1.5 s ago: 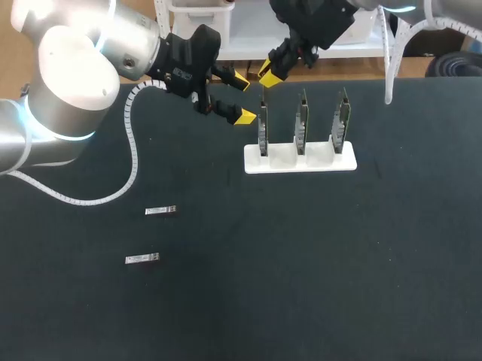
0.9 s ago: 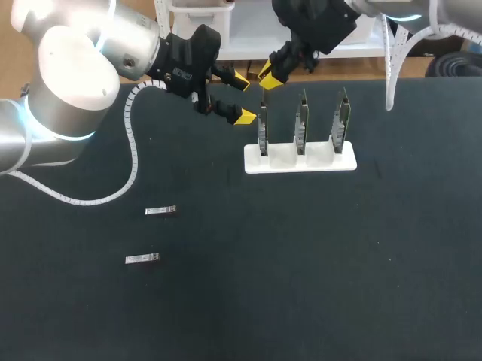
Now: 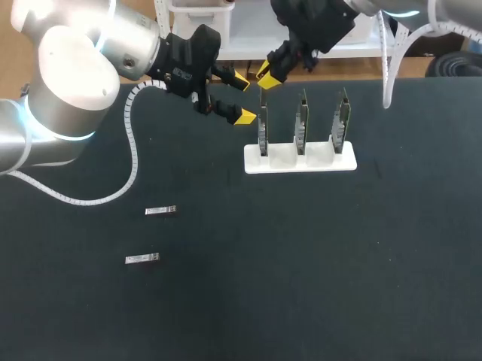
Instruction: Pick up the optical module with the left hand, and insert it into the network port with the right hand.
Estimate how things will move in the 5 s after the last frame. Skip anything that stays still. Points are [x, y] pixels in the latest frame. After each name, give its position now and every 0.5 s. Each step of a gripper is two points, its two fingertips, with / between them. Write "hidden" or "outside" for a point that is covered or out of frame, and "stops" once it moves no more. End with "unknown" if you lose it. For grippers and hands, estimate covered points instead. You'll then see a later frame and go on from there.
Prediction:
silver optical module: [264, 94] [264, 96] [264, 96] [264, 96] [264, 96] [264, 95] [264, 97] [264, 99] [263, 104] stops
robot's right gripper: [262, 83]/[261, 79] [263, 85]/[262, 81] [264, 85]/[263, 80] [263, 85]/[262, 80] [263, 85]/[262, 80] [262, 83]/[261, 78] [263, 86]/[262, 81] [262, 88]/[261, 83] [263, 92]/[260, 67] [275, 94]/[272, 64] [288, 96]/[282, 66]

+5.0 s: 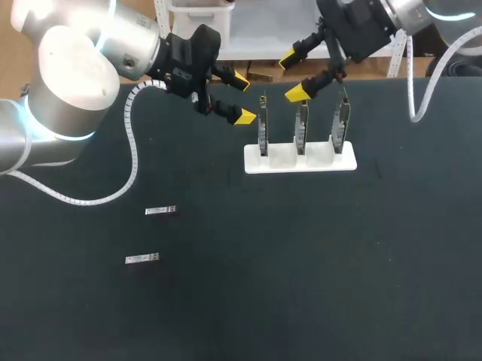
robot's right gripper: [288, 96]/[282, 66] [284, 87]/[281, 71] [274, 82]/[274, 82] [265, 87]/[265, 87] [262, 90]/[262, 90] [261, 94]/[261, 93] [261, 92]/[261, 92] [260, 93]/[260, 92] [261, 93]/[261, 93] [261, 95]/[261, 95] [260, 97]/[260, 96]

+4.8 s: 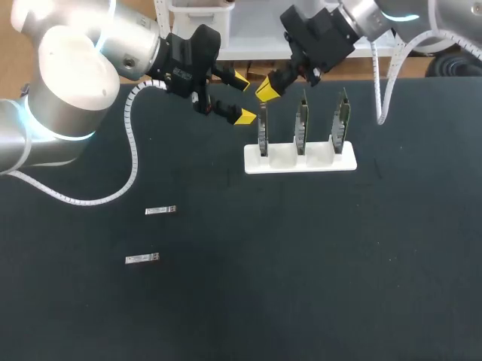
robot's right gripper: [260, 96]/[260, 96] [259, 98]/[259, 97] [260, 99]/[260, 98] [260, 99]/[260, 99] [259, 95]/[259, 95] [259, 83]/[259, 82] [297, 73]/[297, 73] [312, 78]/[311, 78] [322, 84]/[322, 84] [324, 90]/[324, 90] [321, 88]/[321, 88]

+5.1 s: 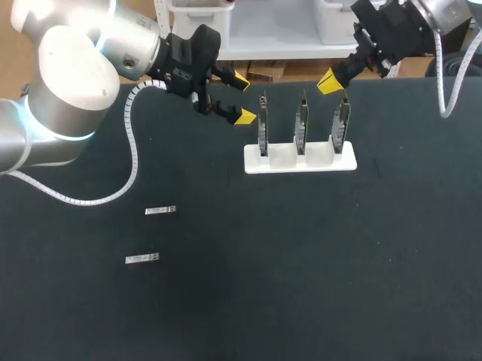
robot's left gripper: [246, 87]/[251, 117] [246, 87]/[251, 117] [246, 87]/[251, 117] [246, 87]/[251, 117] [226, 76]/[234, 110] [179, 103]/[189, 139] [172, 110]/[181, 146] [169, 124]/[177, 159] [139, 146]/[143, 182] [127, 162]/[131, 196] [130, 164]/[133, 199]
robot's right gripper: [321, 89]/[321, 89] [322, 87]/[322, 87] [325, 95]/[319, 80] [327, 100]/[318, 75] stops

